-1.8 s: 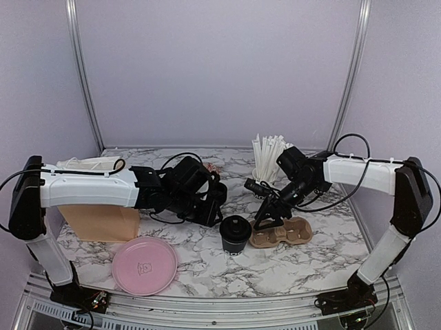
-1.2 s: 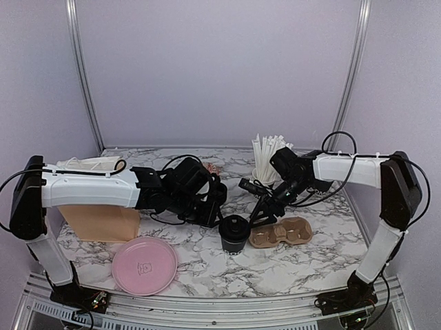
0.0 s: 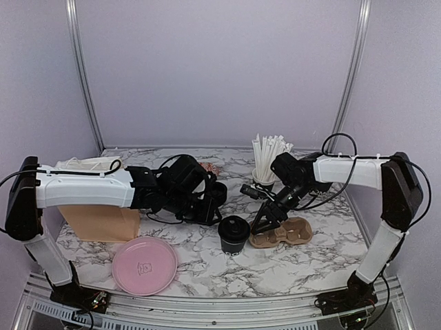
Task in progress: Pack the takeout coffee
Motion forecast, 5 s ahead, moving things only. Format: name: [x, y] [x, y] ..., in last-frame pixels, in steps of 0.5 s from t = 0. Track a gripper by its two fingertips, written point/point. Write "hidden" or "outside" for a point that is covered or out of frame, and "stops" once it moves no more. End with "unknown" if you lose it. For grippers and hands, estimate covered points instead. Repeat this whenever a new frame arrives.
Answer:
black lidded coffee cup: [234, 235] [233, 235] [232, 234] [231, 233] [230, 232] [230, 232] [230, 232] [230, 232] [230, 226] [262, 199] [301, 185]
robot's left gripper: [211, 218]/[220, 219] [213, 220]/[222, 221] [216, 221]/[223, 221] [217, 222]/[223, 222] [217, 221]/[221, 221] [212, 207]/[225, 209] [187, 173]/[210, 176] [185, 171]/[208, 175] [185, 171]/[208, 175] [185, 170]/[208, 174] [187, 174]/[209, 179]
robot's right gripper: [252, 233]/[254, 228] [249, 234]/[251, 231] [247, 234]/[249, 231] [246, 233]/[248, 231] [246, 231]/[249, 229] [249, 216]/[251, 207] [236, 224]/[234, 198] [232, 234]/[229, 211] [231, 233]/[228, 213] [262, 185]/[265, 167] [308, 175]/[317, 164]

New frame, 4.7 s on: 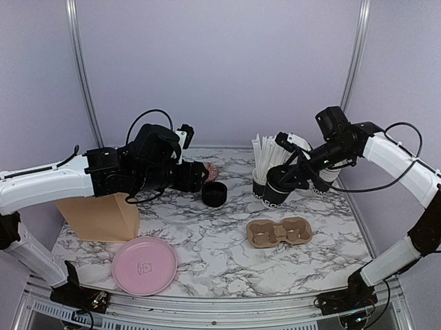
black lidded coffee cup: [278, 186] [312, 184] [306, 190] [308, 187] stops
black paper cup with white interior: [328, 174] [328, 174] [328, 174] [328, 174] [328, 174] [328, 174] [328, 174] [329, 170] [332, 165] [333, 161] [333, 160]
stack of paper cups: [327, 177] [327, 177] [327, 177] [327, 177] [327, 177] [327, 177] [327, 177] [328, 175] [330, 171] [332, 167] [331, 166]
robot's left gripper: [185, 170]/[207, 174] [188, 174]/[210, 179] [189, 176]/[211, 181] [194, 180]/[215, 186] [196, 182]/[216, 188] [198, 183]/[217, 189] [199, 184]/[217, 190] [199, 184]/[217, 190] [201, 187]/[219, 193] stops
robot's right gripper: [281, 184]/[285, 168] [309, 179]/[319, 169] [303, 184]/[313, 176] [307, 167]/[319, 157] [312, 165]/[323, 156] [320, 164]/[328, 159] [323, 167]/[327, 164] [327, 162]/[327, 162] [330, 158]/[330, 157] [331, 157]/[331, 157] [332, 155]/[332, 154]

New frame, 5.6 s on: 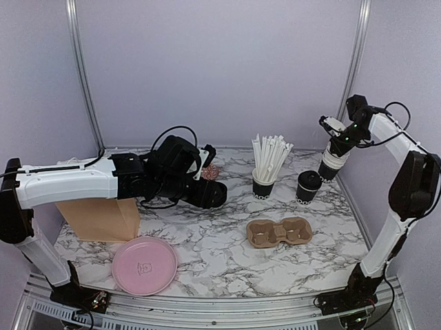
black paper cup with white interior: [333, 159] [330, 162] [330, 161] [332, 145] [308, 144] [265, 185] [232, 225] [227, 232] stops
stack of paper cups: [331, 165] [327, 173] [326, 177] [328, 176] [329, 175] [329, 175] hidden [329, 175] hidden [329, 175] [329, 175]
robot's left gripper: [203, 189]/[221, 196] [205, 192]/[222, 198] [205, 192]/[222, 198] [205, 193]/[222, 199] [201, 181]/[219, 187] [191, 175]/[208, 180] [185, 172]/[201, 176] [185, 171]/[201, 176] [198, 165]/[211, 169] [212, 177]/[223, 183] [215, 190]/[223, 194]
robot's right gripper: [331, 152]/[331, 151] [324, 160]/[324, 160] [325, 159]/[326, 159] [327, 140]/[327, 140] [314, 133]/[314, 133] [281, 170]/[281, 170] [236, 232]/[236, 232] [230, 235]/[230, 235] [232, 243]/[229, 234] [256, 208]/[252, 193] [263, 213]/[260, 196]

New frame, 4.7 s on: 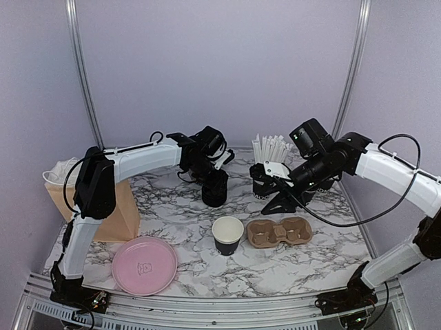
black plastic lid: [214, 191] [214, 191] [214, 191] [214, 191] [215, 181] [216, 185] [215, 192] [215, 192] [215, 192] [215, 192] [215, 182]
robot's left gripper: [214, 184]/[224, 190] [218, 188]/[225, 192] [220, 196]/[225, 198] [221, 196]/[224, 198] [223, 184]/[225, 185] [224, 184]/[226, 185] [220, 193]/[223, 194] stops
robot's right gripper: [263, 212]/[260, 195] [262, 214]/[260, 197] [262, 216]/[259, 200] [262, 217]/[259, 201] [261, 218]/[258, 202] [258, 219]/[256, 204] stops

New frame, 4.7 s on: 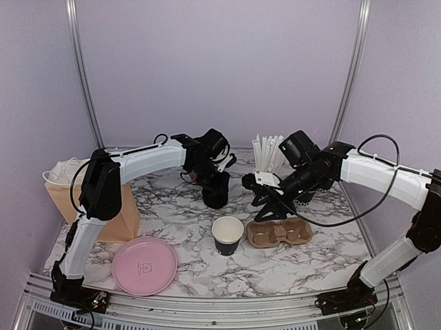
black plastic lid: [215, 192] [215, 172] [214, 149] [217, 136] [223, 128] [232, 126] [236, 127] [238, 127] [235, 141] [239, 187] [239, 217]
robot's left gripper: [220, 191]/[226, 193] [221, 193]/[224, 194] [225, 159]/[226, 159] [221, 129]/[222, 129] [229, 128]/[230, 129] [238, 129]/[238, 129] [243, 131]/[243, 132] [245, 131]/[246, 132] [225, 140]/[235, 146] [183, 167]/[198, 174] [179, 167]/[195, 174]
robot's right gripper: [256, 220]/[254, 205] [256, 220]/[254, 205] [256, 210]/[255, 196] [275, 132]/[277, 123] [255, 136]/[241, 137] [247, 133]/[230, 137] [247, 131]/[230, 135] [245, 131]/[231, 134] [241, 143]/[232, 145] [246, 198]/[244, 185] [247, 230]/[242, 212]

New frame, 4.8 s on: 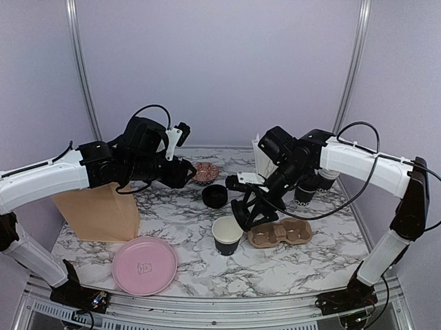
black plastic lid: [241, 215] [237, 219] [234, 218] [234, 218] [233, 222] [232, 222] [231, 219] [230, 221] [227, 228] stops
robot's left gripper: [180, 166]/[195, 173] [178, 172]/[193, 178] [177, 174]/[192, 181] [176, 175]/[191, 182] [175, 177]/[191, 184] [175, 177]/[191, 184] [175, 177]/[191, 184] [175, 178]/[190, 186] [174, 179]/[189, 187] [177, 184]/[193, 190] [186, 202]/[206, 206]
robot's right gripper: [248, 225]/[244, 207] [244, 230]/[240, 211] [239, 227]/[236, 209] [241, 229]/[237, 211] [240, 233]/[236, 215] [239, 233]/[235, 215] [238, 229]/[234, 211] [237, 231]/[233, 213] [235, 236]/[230, 215] [236, 233]/[231, 206] [249, 229]/[249, 205]

